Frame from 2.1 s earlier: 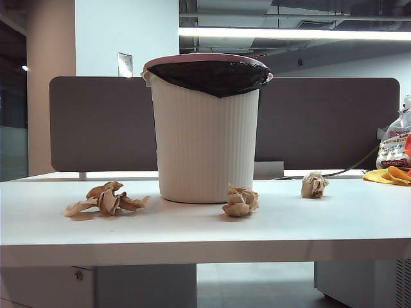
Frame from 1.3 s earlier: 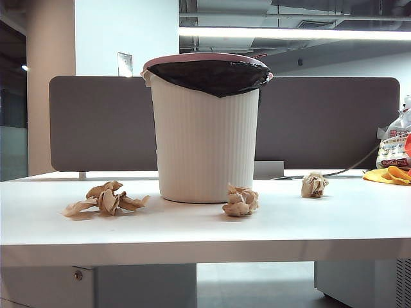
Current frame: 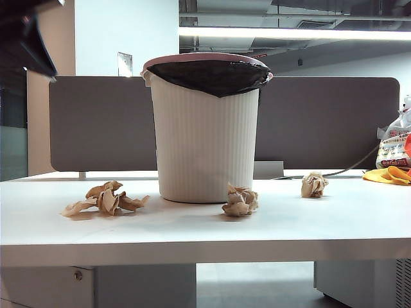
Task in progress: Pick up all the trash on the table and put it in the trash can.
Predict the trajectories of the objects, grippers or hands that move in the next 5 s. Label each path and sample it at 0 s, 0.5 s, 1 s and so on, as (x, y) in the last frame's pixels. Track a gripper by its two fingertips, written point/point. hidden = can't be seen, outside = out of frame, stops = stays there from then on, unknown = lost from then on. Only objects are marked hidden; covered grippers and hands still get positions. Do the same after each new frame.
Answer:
loosely crumpled brown paper: (106, 200) (106, 200) (105, 200) (107, 191) (122, 105) (149, 5) (195, 31) (207, 58) (209, 60) hidden hidden
left gripper: (53, 79)/(57, 74) (89, 152)/(100, 148) (91, 180)/(126, 175) (91, 192)/(124, 189) (109, 162)/(118, 158) outside (181, 29)/(198, 18) outside outside (223, 73)/(257, 53) (218, 168)/(263, 156)

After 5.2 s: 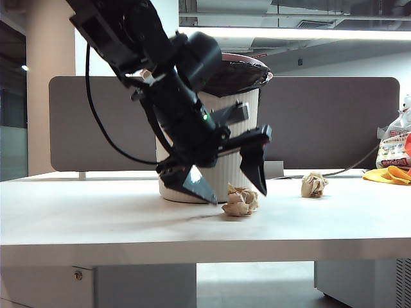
brown paper ball: (240, 201) (240, 201) (260, 170) hidden (191, 22) (184, 46) (180, 59) (182, 58) hidden hidden hidden
left gripper: (216, 204)/(266, 196) (222, 205)/(270, 198) (250, 173)/(265, 168) outside (185, 26)/(193, 23) (179, 32)/(203, 21) outside (282, 51)/(320, 30) (256, 7)/(292, 2) outside outside

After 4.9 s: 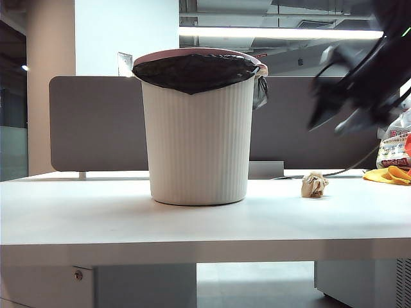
small brown paper ball: (314, 185) (315, 186) (313, 185) (300, 157) (274, 83) (247, 9) (230, 26) (224, 46) (218, 38) (213, 30) (208, 27)
left gripper: outside (214, 28)/(242, 0) (216, 35)/(244, 0) (215, 37)/(244, 0) outside outside outside outside outside outside outside
right gripper: (309, 130)/(336, 133) (285, 176)/(322, 179) (293, 185)/(318, 185) (307, 182)/(311, 181) outside outside (204, 8)/(240, 26) (196, 21)/(232, 34) (189, 21)/(222, 22) (186, 9)/(213, 10) (185, 1)/(207, 4)

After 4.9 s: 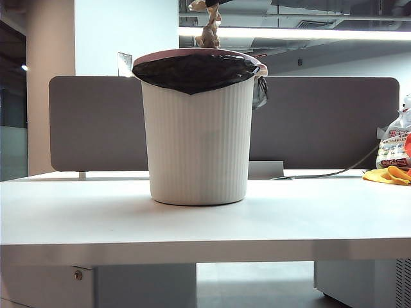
small brown paper ball: (208, 27) (209, 26) (203, 31) (206, 14) (199, 36) (206, 29) hidden hidden hidden hidden hidden
right gripper: (183, 0)/(207, 5) (190, 4)/(207, 2) (192, 8)/(199, 7) outside (184, 24)/(213, 21) (180, 5)/(216, 9) outside outside outside outside outside

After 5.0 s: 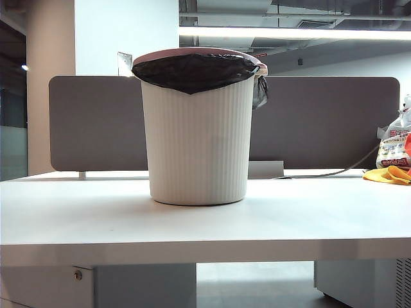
small brown paper ball: hidden hidden hidden hidden (190, 27) (191, 47) stops

